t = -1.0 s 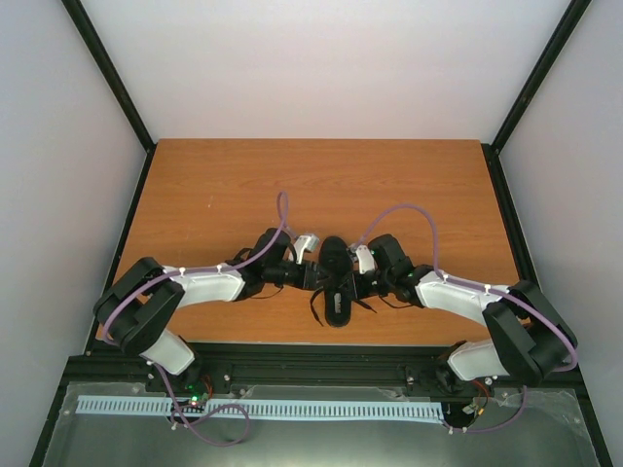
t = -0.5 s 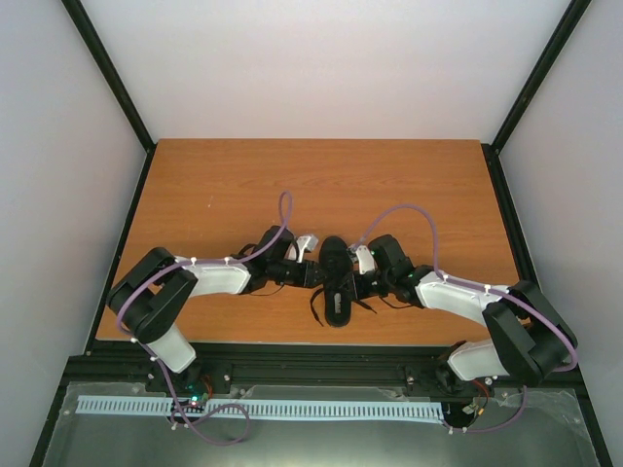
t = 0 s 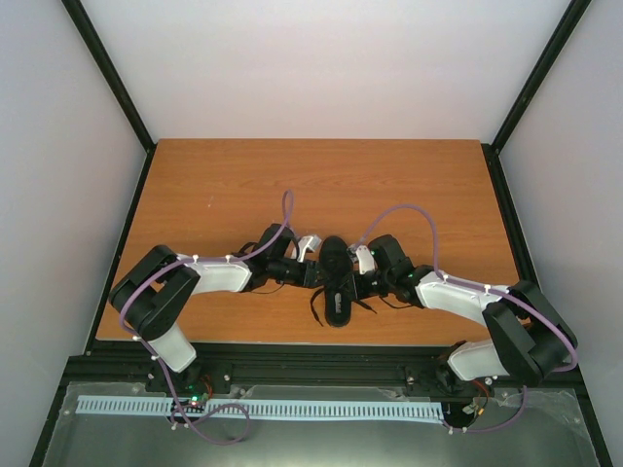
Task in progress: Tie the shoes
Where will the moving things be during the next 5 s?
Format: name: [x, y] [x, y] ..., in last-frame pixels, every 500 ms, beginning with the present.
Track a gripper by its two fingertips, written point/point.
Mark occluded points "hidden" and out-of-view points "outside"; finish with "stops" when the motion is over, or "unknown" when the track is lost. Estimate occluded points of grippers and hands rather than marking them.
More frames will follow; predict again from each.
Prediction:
robot's left gripper: [326, 279]/[333, 279] [329, 280]/[336, 280] [335, 278]/[341, 279] [339, 280]/[340, 280] [340, 280]/[341, 280] [340, 279]/[341, 279] [340, 279]/[341, 279] [335, 276]/[335, 276] [329, 275]/[329, 275] [325, 272]/[325, 272] [321, 266]/[327, 265]
robot's right gripper: [337, 288]/[337, 288] [337, 288]/[337, 288] [337, 288]/[337, 288] [337, 288]/[337, 288] [340, 286]/[347, 284] [332, 290]/[346, 284] [329, 293]/[335, 290] [342, 281]/[342, 281] [350, 277]/[350, 276] [354, 279]/[354, 279] [353, 284]/[353, 284]

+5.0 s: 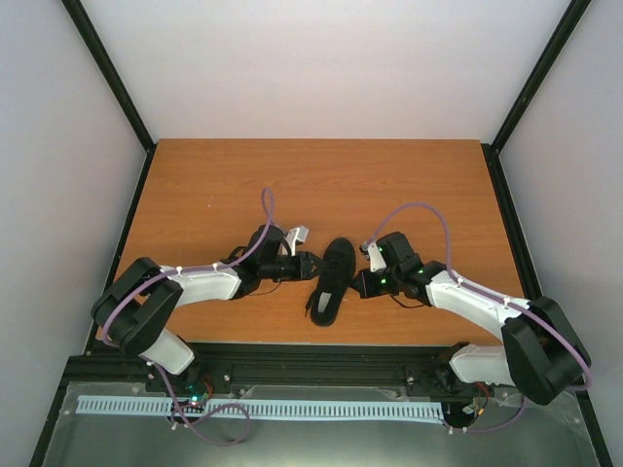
robot's left gripper: [321, 266]/[328, 265] [327, 268]/[336, 268] [331, 278]/[334, 278] [330, 274]/[331, 274] [321, 274]/[321, 274] [308, 277]/[309, 277] [300, 277]/[300, 277] [296, 276]/[297, 276] [294, 278]/[295, 278] [286, 272]/[312, 270] [263, 209]/[287, 202]
robot's right gripper: [353, 284]/[353, 284] [352, 285]/[352, 285] [352, 285]/[352, 285] [351, 275]/[351, 275] [352, 266]/[352, 266] [357, 261]/[357, 261] [362, 262]/[363, 262] [364, 265]/[364, 265] [365, 266]/[366, 266] [357, 259]/[384, 259] [401, 199]/[431, 207]

